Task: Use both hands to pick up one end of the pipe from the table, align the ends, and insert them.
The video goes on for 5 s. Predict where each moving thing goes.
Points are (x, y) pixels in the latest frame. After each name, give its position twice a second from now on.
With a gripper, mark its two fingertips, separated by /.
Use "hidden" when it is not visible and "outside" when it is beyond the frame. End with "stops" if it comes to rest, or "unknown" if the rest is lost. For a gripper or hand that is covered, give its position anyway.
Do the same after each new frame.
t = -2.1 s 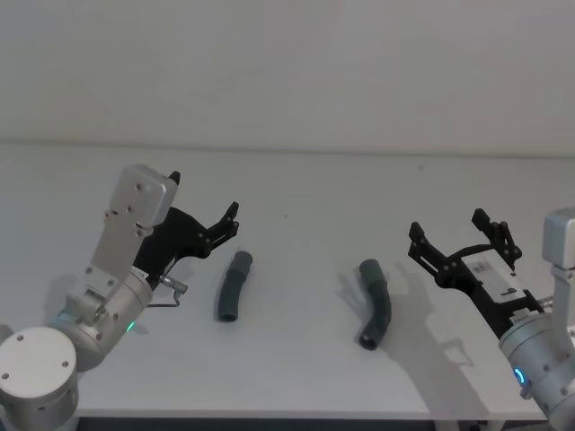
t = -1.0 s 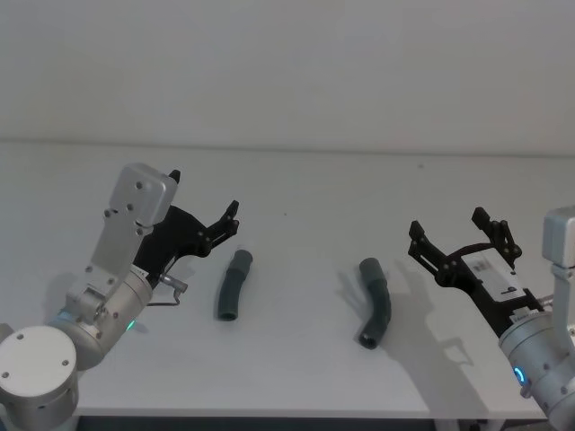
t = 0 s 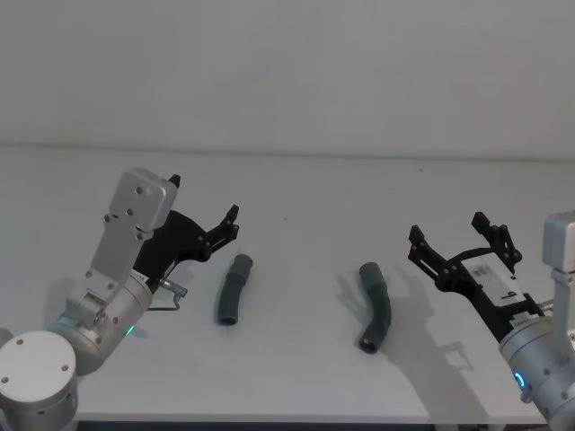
robot's left gripper: (177, 175)/(233, 206) (177, 175)/(233, 206) (177, 175)/(233, 206) (186, 178)/(240, 210) (201, 193)/(252, 224) (200, 213)/(251, 237) (197, 234)/(248, 253) (196, 244)/(247, 262) (196, 247)/(247, 267) (198, 251)/(249, 270) (195, 254)/(245, 274)

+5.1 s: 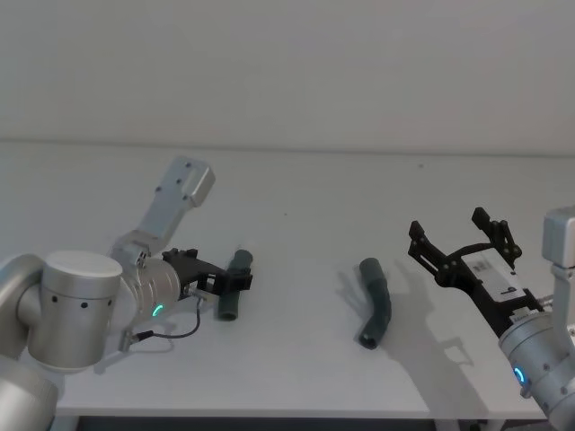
robot's left gripper: (194, 254)/(245, 274) (197, 255)/(247, 276) (200, 260)/(250, 281) (199, 264)/(248, 284) (202, 267)/(243, 283) (212, 272)/(231, 279) stops
robot's right gripper: (417, 234)/(477, 220) (417, 234)/(477, 220) (417, 234)/(477, 220) (417, 234)/(477, 220) (417, 234)/(477, 220) (417, 234)/(477, 220) (417, 234)/(477, 220) (408, 245)/(467, 226) (394, 270)/(448, 243) (380, 286)/(430, 255) (367, 287)/(415, 259)

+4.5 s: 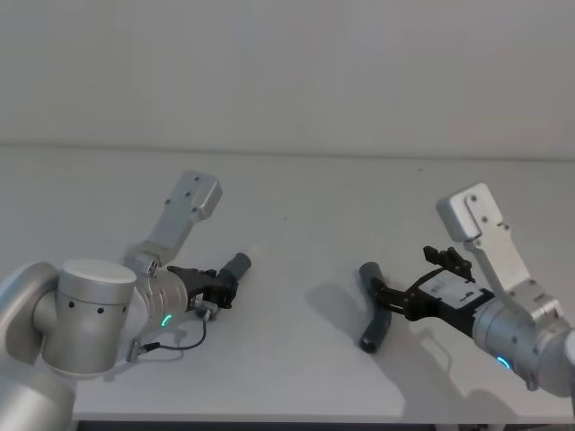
gray hose with white connector: (224, 283) (224, 283) (224, 283) (224, 282) (224, 279) (224, 279) (224, 279) (224, 279) (225, 281) (236, 276) (241, 273)
bent gray corrugated hose: (378, 305) (378, 305) (378, 305) (378, 305) (378, 305) (378, 305) (374, 305) (367, 308) (367, 313) (373, 296) (389, 271)
robot's left gripper: (214, 272)/(229, 278) (214, 272)/(229, 278) (214, 272)/(229, 278) (214, 272)/(229, 278) (214, 272)/(229, 278) (214, 272)/(229, 278) (214, 272)/(229, 278) (214, 272)/(229, 278) (214, 272)/(229, 278) (227, 265)/(242, 272) (234, 261)/(249, 270)
robot's right gripper: (380, 286)/(430, 255) (367, 287)/(415, 259) (358, 294)/(406, 268) (355, 306)/(403, 282) (350, 316)/(397, 293) (347, 320)/(394, 298) (349, 319)/(391, 300) (359, 315)/(380, 305) (364, 313)/(377, 307) (369, 296)/(383, 290) (383, 267)/(396, 259)

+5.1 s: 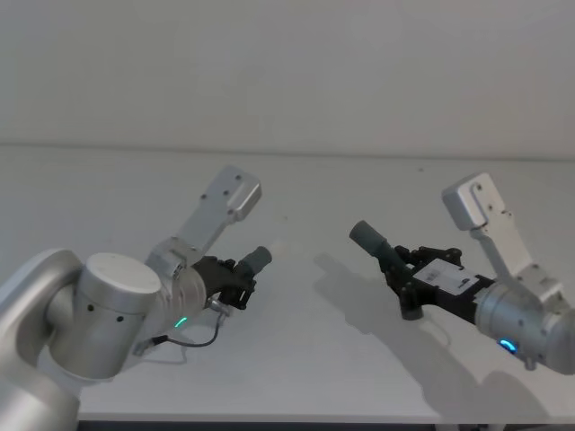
gray hose with white connector: (242, 273) (240, 268) (253, 274) (266, 280) (277, 285) (277, 288) (277, 289) (278, 288) (281, 286) (283, 288) (286, 288)
bent gray corrugated hose: (393, 267) (412, 283) (410, 294) (409, 305) (407, 317) (404, 320) (401, 318) (400, 315) (398, 312) stops
robot's left gripper: (232, 262)/(247, 272) (229, 257)/(243, 268) (248, 253)/(260, 266) (267, 264)/(276, 280) (266, 270)/(273, 288) (266, 273)/(272, 291) (266, 274)/(271, 293) (268, 273)/(273, 291) (271, 274)/(276, 293) (272, 277)/(277, 296) (277, 278)/(282, 296)
robot's right gripper: (388, 265)/(401, 257) (406, 283)/(416, 271) (404, 301)/(412, 287) (402, 309)/(408, 293) (405, 319)/(410, 303) (401, 325)/(406, 309) (398, 320)/(403, 305) (396, 319)/(401, 304) (395, 318)/(399, 303) stops

